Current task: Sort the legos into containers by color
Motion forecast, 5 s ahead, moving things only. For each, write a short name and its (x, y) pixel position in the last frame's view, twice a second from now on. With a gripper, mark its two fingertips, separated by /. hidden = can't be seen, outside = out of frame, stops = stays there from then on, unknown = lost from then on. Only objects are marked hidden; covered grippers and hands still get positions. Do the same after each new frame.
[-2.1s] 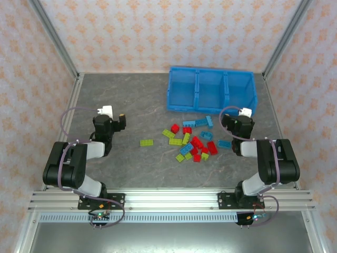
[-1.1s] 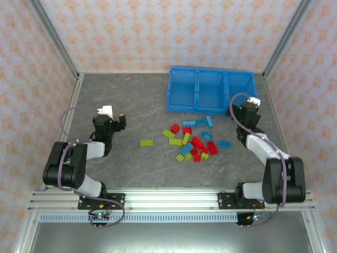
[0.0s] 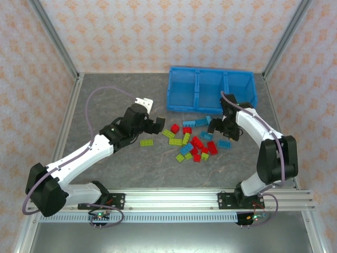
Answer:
blue lego brick: (210, 122) (210, 122) hidden hidden hidden (240, 103) hidden hidden hidden hidden hidden
small red lego brick: (175, 128) (175, 128) (175, 128) (175, 128) (175, 128) (175, 128) hidden hidden hidden hidden (182, 97)
robot's left gripper: (141, 112)/(161, 118) (142, 115)/(161, 121) (142, 115)/(161, 121) (142, 116)/(161, 121) (144, 113)/(163, 117) (149, 117)/(167, 120) (167, 121)/(181, 125) (172, 129)/(179, 132) (176, 112)/(181, 114) (176, 80)/(181, 81) (179, 83)/(188, 85)
robot's right gripper: (212, 133)/(229, 138) (209, 123)/(218, 124) (208, 126)/(213, 127) (216, 119)/(219, 120) (239, 93)/(242, 95) (236, 93)/(242, 97) (217, 100)/(227, 108) (207, 116)/(219, 122) (208, 113)/(220, 120) (209, 112)/(222, 119) (211, 114)/(223, 121)

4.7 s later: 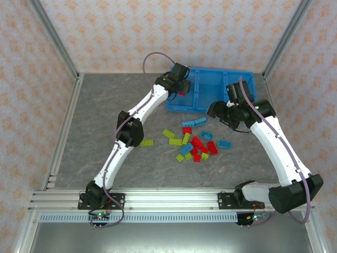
small red lego brick: (182, 93) (183, 101) (183, 101) (183, 101) hidden hidden hidden (183, 101) stops
green lego brick: (168, 134) (168, 134) hidden (168, 134) (174, 123) (179, 111) (198, 102) (208, 102) hidden hidden hidden
robot's left gripper: (177, 84)/(186, 86) (173, 78)/(183, 80) (126, 97)/(139, 102) (124, 126)/(140, 140) (127, 135)/(140, 153) (127, 126)/(142, 142) (128, 123)/(143, 138) (126, 122)/(143, 136) (128, 121)/(145, 134) stops
robot's right gripper: (211, 113)/(223, 120) (204, 120)/(217, 124) (169, 137)/(182, 132) (163, 137)/(174, 131) (167, 134)/(171, 132) (171, 116)/(177, 114) (214, 79)/(219, 81) (208, 89)/(217, 92) (207, 105)/(215, 111) (197, 115)/(205, 121) (199, 118)/(203, 122)

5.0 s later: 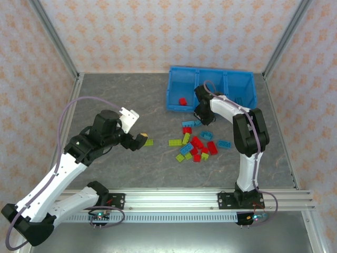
blue lego brick: (200, 122) (201, 123) (219, 109) (237, 95) (237, 95) (235, 97) (233, 100) stops
robot's left gripper: (128, 121)/(145, 135) (130, 122)/(146, 135) (133, 118)/(149, 132) (134, 119)/(150, 133) (135, 118)/(151, 131) (138, 116)/(154, 130) stops
robot's right gripper: (199, 118)/(203, 122) (201, 118)/(203, 120) (225, 96)/(228, 99) (243, 86)/(245, 90) (238, 97)/(244, 105) (227, 141)/(232, 152) (221, 136)/(225, 149) (225, 138)/(227, 143) (241, 94)/(243, 99) (239, 86)/(243, 95) (216, 107)/(224, 115)

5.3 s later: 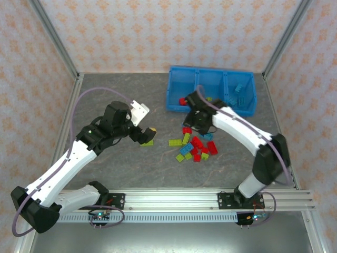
red lego brick: (187, 130) hidden hidden hidden (186, 129) hidden hidden hidden (186, 130) (185, 130) (174, 126)
green lego brick: (186, 139) (186, 139) (186, 139) (185, 135) (208, 98) hidden hidden hidden (213, 89) stops
robot's left gripper: (139, 115)/(154, 129) (138, 121)/(152, 136) (138, 121)/(152, 137) (138, 121)/(152, 137) (138, 122)/(152, 137) (130, 122)/(147, 132) (138, 131)/(155, 138) (178, 127)/(193, 133) (182, 127)/(193, 129) (181, 128)/(189, 130) (169, 126)/(177, 129)
robot's right gripper: (189, 125)/(198, 130) (181, 134)/(192, 136) (181, 138)/(190, 140) (184, 135)/(188, 136) (211, 93)/(214, 95) (206, 91)/(213, 95) (202, 106)/(213, 111) (207, 113)/(218, 120) (212, 117)/(223, 124) (214, 120)/(226, 127) (214, 120)/(225, 128)

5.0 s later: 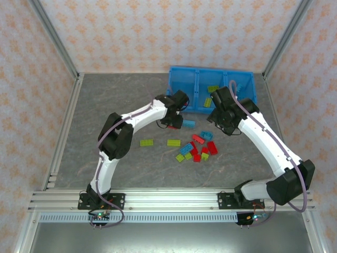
blue lego brick: (189, 123) (189, 123) (189, 123) (189, 123) (189, 123) (190, 121) (197, 108) (204, 95) (209, 84) hidden hidden
red lego brick: (173, 125) (173, 116) (174, 107) (174, 104) hidden hidden hidden hidden (174, 104) stops
robot's left gripper: (169, 123)/(177, 125) (175, 83)/(184, 85) (173, 85)/(185, 87) (141, 82)/(156, 86) (124, 134)/(137, 148) (126, 140)/(138, 157) (130, 136)/(142, 153) (133, 133)/(144, 151) (137, 119)/(151, 136) (132, 114)/(148, 130) (134, 115)/(149, 132)
robot's right gripper: (214, 120)/(225, 128) (216, 119)/(227, 128) (218, 121)/(231, 131) (191, 128)/(207, 127) (184, 129)/(194, 119) (186, 127)/(189, 124) (184, 130)/(190, 124) (185, 125)/(189, 122) (225, 91)/(230, 92) (237, 89)/(244, 95) (223, 107)/(232, 115)

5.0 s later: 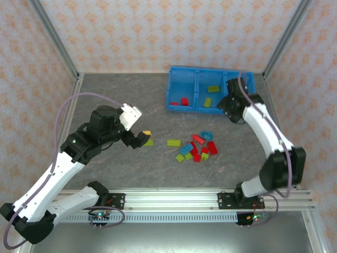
small blue lego brick: (207, 135) (207, 135) (207, 135) hidden hidden hidden (233, 89) (233, 89) (233, 89) hidden (233, 89)
long red lego brick: (198, 139) (198, 139) (198, 139) (198, 139) (198, 139) (198, 139) (198, 139) (196, 138) (185, 133) stops
long red lego brick: (212, 148) (212, 148) (212, 148) (212, 148) (212, 148) (212, 148) (212, 148) (212, 147) (212, 147) (193, 96) (180, 92)
robot's left gripper: (133, 115)/(149, 132) (143, 116)/(156, 133) (142, 116)/(155, 134) (144, 117)/(156, 135) (144, 115)/(157, 134) (146, 114)/(159, 132) (151, 113)/(164, 130) (156, 113)/(168, 130) (156, 114)/(168, 131) (155, 112)/(168, 130) (147, 111)/(163, 125)
robot's right gripper: (223, 107)/(233, 115) (206, 132)/(217, 139) (205, 133)/(209, 136) (209, 120)/(213, 123) (241, 92)/(243, 96) (235, 100)/(243, 109) (210, 138)/(225, 143) (206, 146)/(219, 148) (211, 146)/(216, 147) (193, 93)/(198, 95) (178, 85)/(187, 86)

